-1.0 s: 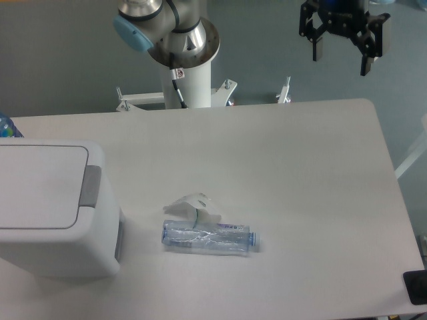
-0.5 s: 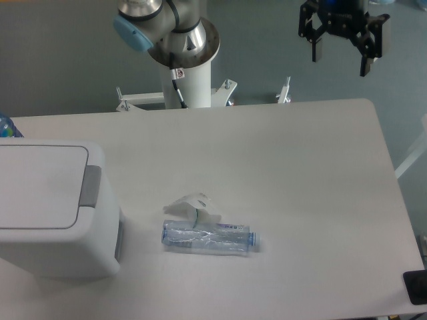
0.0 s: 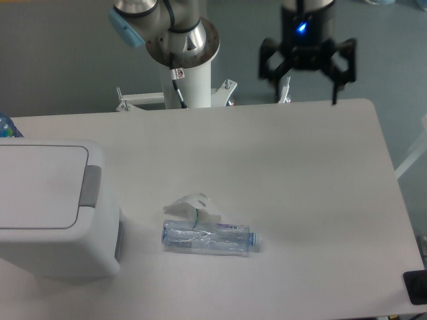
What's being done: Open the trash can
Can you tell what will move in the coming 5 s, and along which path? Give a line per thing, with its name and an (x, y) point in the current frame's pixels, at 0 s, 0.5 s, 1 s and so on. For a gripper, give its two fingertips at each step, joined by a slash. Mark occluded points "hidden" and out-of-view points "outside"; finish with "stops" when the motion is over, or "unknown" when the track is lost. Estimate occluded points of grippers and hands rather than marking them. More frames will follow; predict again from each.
gripper: (320, 129)/(268, 126) (226, 183)/(175, 184) (172, 199)/(120, 196) (147, 210)/(94, 205) (139, 217)/(86, 212) (137, 217)/(85, 213) (137, 218)/(85, 214) (138, 219)/(86, 215) (138, 220)/(86, 216) (139, 222)/(84, 217) (255, 208)/(198, 213)

